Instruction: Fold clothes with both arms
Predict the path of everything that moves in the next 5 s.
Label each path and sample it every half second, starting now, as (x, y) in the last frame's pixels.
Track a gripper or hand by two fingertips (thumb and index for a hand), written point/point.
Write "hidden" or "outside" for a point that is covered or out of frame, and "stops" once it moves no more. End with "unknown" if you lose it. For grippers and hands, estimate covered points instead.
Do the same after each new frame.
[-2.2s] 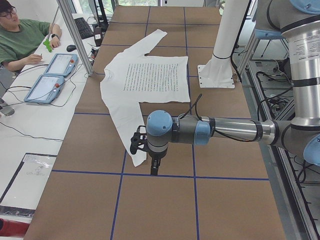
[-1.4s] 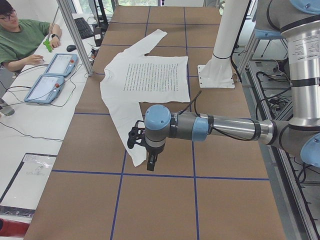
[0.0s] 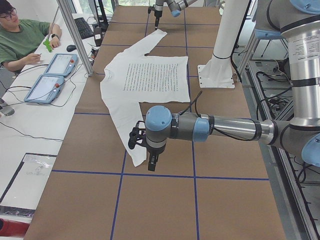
green-handled reacher tool: (49, 40) (49, 40) (49, 40) (49, 40) (49, 40) (49, 40) (49, 41) (42, 35) (33, 26) (38, 13) (37, 14)
hand on the left: (39, 55)/(41, 56) (46, 51)/(49, 53) (49, 51)/(53, 53) (48, 56)/(51, 58) (46, 53)/(50, 55) (45, 47)/(48, 50) (47, 42)/(50, 46) (44, 37)/(47, 41) (39, 34)/(44, 37) (46, 41)/(49, 44) (47, 44)/(50, 47)
hand on the right: (50, 44)/(53, 48) (50, 44)/(53, 48) (50, 44)/(53, 48) (50, 44)/(53, 48) (50, 44)/(53, 48) (50, 44)/(53, 48) (49, 43)/(51, 47) (38, 34)/(38, 36) (25, 23)/(22, 23) (28, 17)/(23, 17) (27, 18)/(22, 16)
robot's right gripper: (156, 31)/(157, 27) (157, 32)/(158, 29) (158, 32)/(158, 30) (158, 31)/(158, 31) (155, 27)/(155, 27) (148, 22)/(148, 22) (140, 24)/(140, 24) (131, 34)/(131, 34) (127, 52)/(127, 52) (130, 66)/(130, 66) (128, 72)/(129, 69)

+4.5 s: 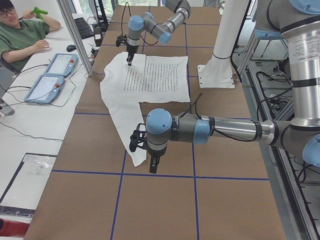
green-handled reacher tool: (38, 13) (37, 14) (36, 16) (35, 16) (32, 10) (29, 5) (32, 6) (29, 7) (26, 8) stops
hand on the right: (29, 17)/(23, 17) (27, 18)/(22, 16) (26, 19)/(21, 14) (26, 20)/(21, 14) (28, 12)/(23, 10) (29, 6)/(26, 5) (30, 4)/(27, 2) (29, 7)/(26, 4) (27, 9)/(24, 6) stops
robot's left gripper: (154, 170)/(158, 152) (153, 169)/(157, 152) (135, 156)/(142, 139) (119, 146)/(129, 131) (126, 141)/(135, 128) (130, 144)/(138, 131) (137, 155)/(143, 141) (141, 165)/(145, 152) (141, 165)/(144, 154) (143, 165)/(144, 157) (144, 163)/(145, 156)
robot's right gripper: (130, 66)/(130, 66) (128, 72)/(129, 69) (126, 71)/(129, 63) (123, 52)/(124, 44) (125, 34)/(125, 27) (138, 19)/(136, 14) (150, 12)/(148, 7) stops

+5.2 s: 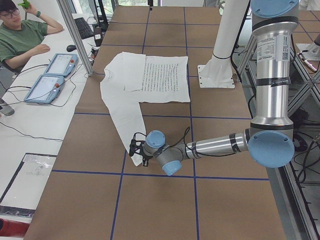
white long-sleeved printed shirt: (138, 89) (138, 88) (139, 86) (140, 84) (142, 82) (144, 80) stops
green-handled reacher tool: (25, 6) (25, 6) (25, 6) (25, 6) (27, 6) (29, 6) (33, 14) (35, 24) (39, 26) (36, 22) (33, 19)
hand on the right: (26, 8)/(22, 4) (25, 9)/(22, 6) (25, 9)/(22, 6) (26, 8)/(23, 5) (27, 7)/(25, 4) (29, 7)/(27, 3) (31, 15)/(28, 12) (31, 22)/(29, 21) (34, 22)/(32, 23) (31, 20)/(29, 20) (29, 19)/(26, 18)
robot's left gripper: (144, 160)/(144, 158) (144, 148)/(144, 148) (130, 123)/(130, 123) (119, 86)/(119, 86) (123, 60)/(123, 60) (131, 53)/(131, 53) (140, 53)/(140, 53) (145, 56)/(145, 53) (147, 57)/(147, 48) (147, 65)/(149, 56) (151, 73)/(154, 63)
robot's right gripper: (151, 11)/(149, 6) (151, 11)/(149, 6) (151, 11)/(149, 6) (151, 11)/(149, 6) (151, 11)/(149, 6) (151, 11)/(149, 6) (151, 11)/(149, 6) (151, 11)/(149, 7) (148, 13)/(147, 8) (147, 19)/(147, 14) (153, 28)/(153, 23)

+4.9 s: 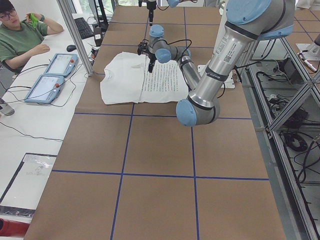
green-handled reacher tool: (33, 20) (33, 19) (34, 19) (38, 16) (35, 17) (36, 17) (32, 16) (28, 13) (24, 10) (22, 7) (23, 7)
hand on the right: (29, 19)/(26, 18) (27, 20)/(24, 20) (26, 20)/(23, 21) (28, 18)/(24, 18) (26, 19)/(23, 19) (26, 19)/(23, 19) (27, 20)/(23, 20) (25, 19)/(22, 19) (23, 17)/(19, 16) (23, 16)/(18, 14) (25, 16)/(21, 14)
robot's left gripper: (150, 72)/(153, 63) (156, 78)/(159, 67) (168, 82)/(169, 72) (178, 92)/(178, 82) (183, 100)/(182, 90) (184, 103)/(184, 93) (186, 103)/(186, 95) (187, 102)/(187, 97) (188, 97)/(188, 97) (189, 93)/(189, 92) (189, 92)/(189, 92)
robot's right gripper: (151, 27)/(151, 22) (163, 32)/(164, 28) (174, 38)/(174, 35) (181, 46)/(182, 42) (183, 47)/(184, 43) (183, 47)/(183, 43) (182, 47)/(183, 43) (183, 47)/(183, 43) (183, 48)/(184, 44) (186, 52)/(188, 49) (186, 56)/(188, 54)

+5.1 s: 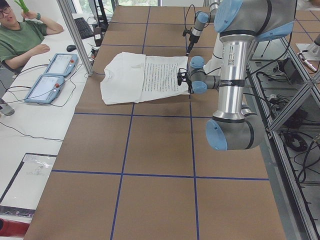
green-handled reacher tool: (23, 7) (29, 7) (28, 7) (29, 7) (29, 7) (29, 7) (31, 14) (34, 24) (36, 31) (34, 35) (33, 39)
hand on the left: (47, 46)/(50, 49) (47, 46)/(50, 49) (47, 46)/(50, 49) (47, 46)/(50, 49) (47, 46)/(50, 49) (47, 46)/(50, 49) (47, 46)/(50, 49) (47, 46)/(50, 49) (46, 46)/(49, 48) (42, 46)/(46, 48) (38, 46)/(43, 47)
hand on the right: (25, 17)/(22, 14) (25, 15)/(22, 13) (26, 15)/(22, 13) (25, 15)/(21, 13) (25, 15)/(21, 13) (25, 15)/(21, 13) (28, 20)/(23, 19) (31, 25)/(26, 25) (33, 30)/(28, 30) (32, 33)/(28, 33) (31, 37)/(27, 36)
robot's left gripper: (189, 92)/(189, 92) (189, 91)/(189, 91) (189, 90)/(189, 90) (189, 90)/(189, 90) (189, 90)/(189, 89) (189, 89)/(189, 89) (192, 86)/(192, 86) (199, 72)/(199, 72) (178, 64)/(178, 64) (157, 67)/(157, 67) (140, 78)/(140, 78)
robot's right gripper: (186, 57)/(188, 54) (186, 58)/(187, 55) (186, 58)/(187, 56) (186, 58)/(186, 56) (185, 58)/(185, 56) (185, 58)/(185, 57) (186, 53)/(186, 53) (187, 37)/(187, 37) (174, 31)/(174, 31) (159, 27)/(159, 27) (142, 34)/(142, 34)

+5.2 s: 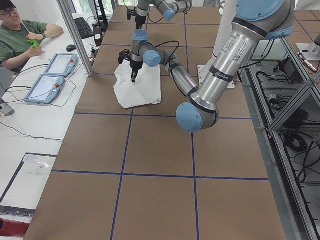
white long-sleeved printed shirt: (138, 82) (138, 81) (137, 81) (137, 81) (137, 81) (137, 81) (137, 81) (137, 81) (136, 81) (134, 89) (132, 93)
robot's left gripper: (134, 82)/(134, 82) (122, 92)/(122, 92) (119, 98)/(120, 96) (123, 100)/(126, 91) (138, 101)/(142, 91) (154, 101)/(155, 91) (155, 101)/(156, 93) (155, 102)/(156, 96) (156, 98)/(156, 98) (145, 105)/(145, 105) (117, 119)/(117, 119)
robot's right gripper: (137, 38)/(137, 38) (128, 47)/(128, 47) (127, 48)/(127, 48) (127, 51)/(128, 48) (128, 53)/(129, 46) (129, 53)/(129, 46) (128, 53)/(128, 46) (129, 53)/(128, 46) stops

